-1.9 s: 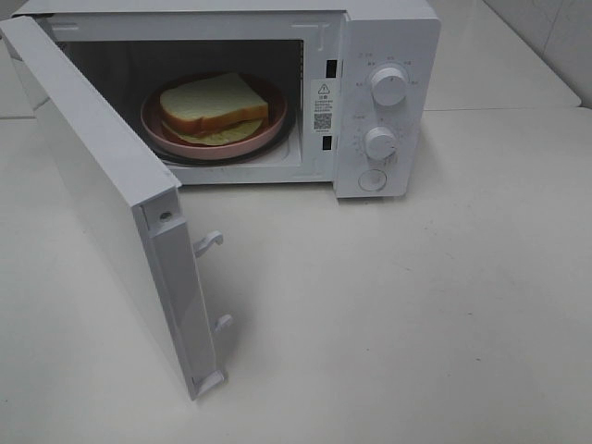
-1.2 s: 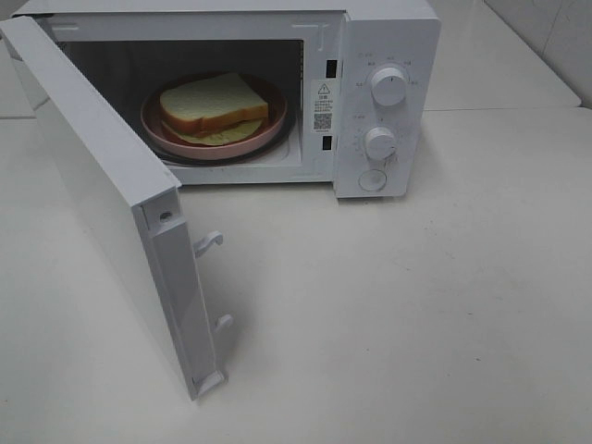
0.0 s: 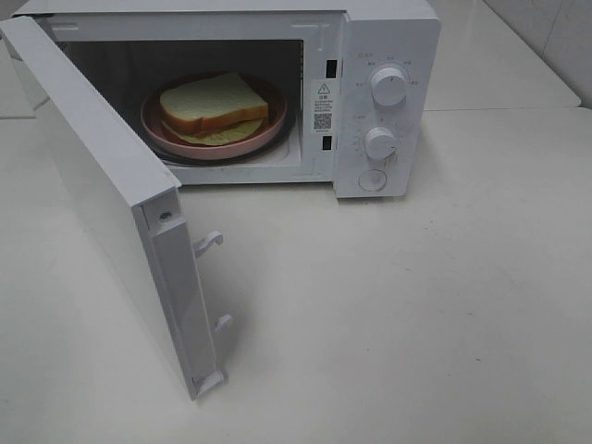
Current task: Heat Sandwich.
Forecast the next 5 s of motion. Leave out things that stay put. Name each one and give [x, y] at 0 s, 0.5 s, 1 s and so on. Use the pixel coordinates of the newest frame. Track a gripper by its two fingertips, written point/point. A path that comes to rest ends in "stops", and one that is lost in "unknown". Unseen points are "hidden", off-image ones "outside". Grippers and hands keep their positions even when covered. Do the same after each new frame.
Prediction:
white microwave door: [111, 196] [111, 196] [111, 196] [111, 196] [111, 196] [111, 196] [111, 196] [111, 196] [113, 195] [114, 195] [125, 183]

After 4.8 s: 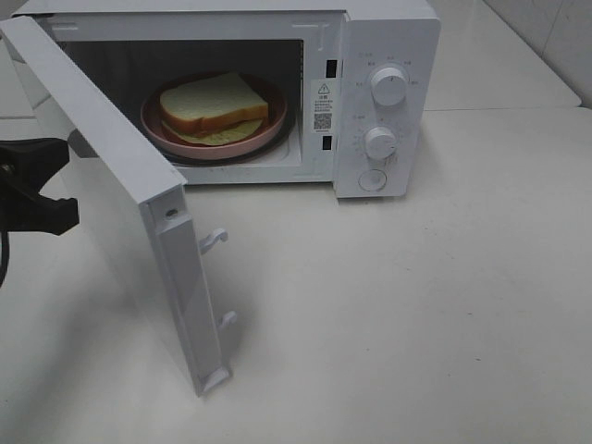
white microwave door: [115, 194] [141, 167] [167, 140] [188, 117] [189, 115] [189, 115] [189, 114] stops
left gripper: [63, 146]/[68, 154] [129, 133]/[136, 139] [195, 120]/[204, 124] [255, 109]/[265, 113] [277, 109]/[285, 115] [278, 110]/[285, 117] [280, 111]/[287, 118] [285, 109]/[293, 115] [277, 106]/[284, 112] [275, 105]/[282, 112] [268, 86]/[275, 93]

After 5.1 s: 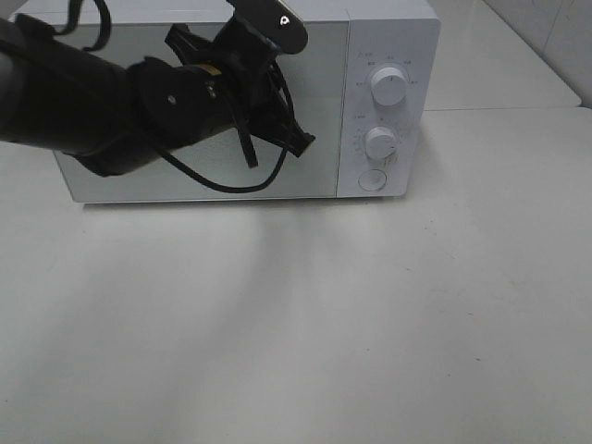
left gripper: [266, 81]/[274, 88] [229, 114]/[237, 120] [152, 100]/[160, 107] [89, 74]/[98, 81] outside outside outside outside outside outside outside

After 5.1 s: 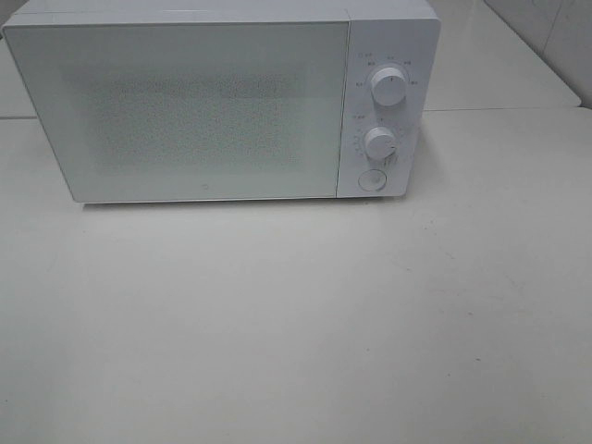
right gripper: outside outside outside outside outside outside outside [503, 130]/[511, 123] [408, 152]/[417, 148] [364, 156]/[374, 154] [367, 161]/[387, 160]

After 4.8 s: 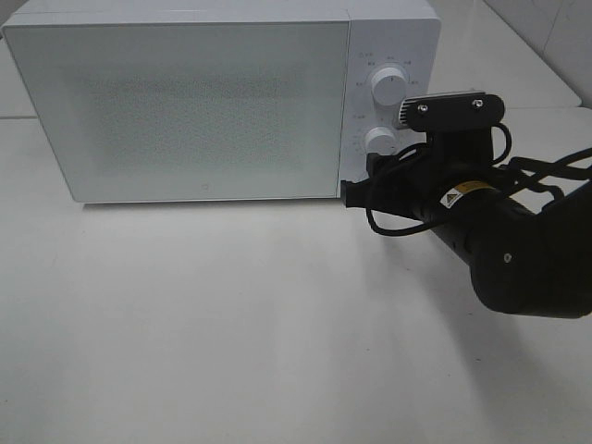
right gripper: [369, 163]/[381, 162] [363, 159]/[396, 157] [356, 151]/[407, 149] [350, 143]/[406, 142] [351, 147]/[405, 146] [352, 147]/[406, 146] [359, 145]/[400, 144] [363, 142]/[396, 147] [370, 135]/[390, 153] [378, 128]/[382, 159] [380, 128]/[379, 160]

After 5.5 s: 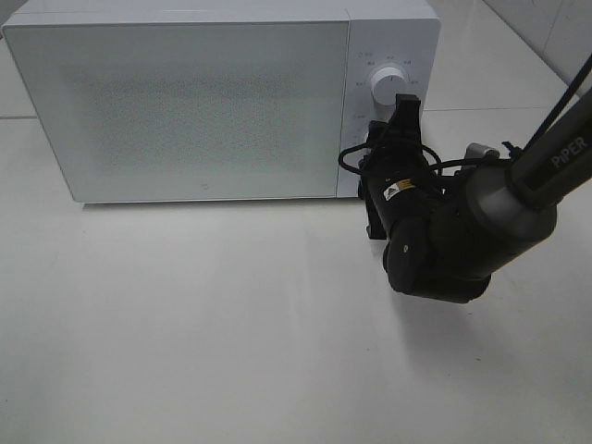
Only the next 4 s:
right gripper: [383, 127]/[376, 161] [370, 131]/[371, 175] [358, 134]/[366, 190] [362, 183]/[383, 234] [373, 201]/[403, 246] [364, 188]/[392, 220] [458, 125]/[474, 130] outside outside

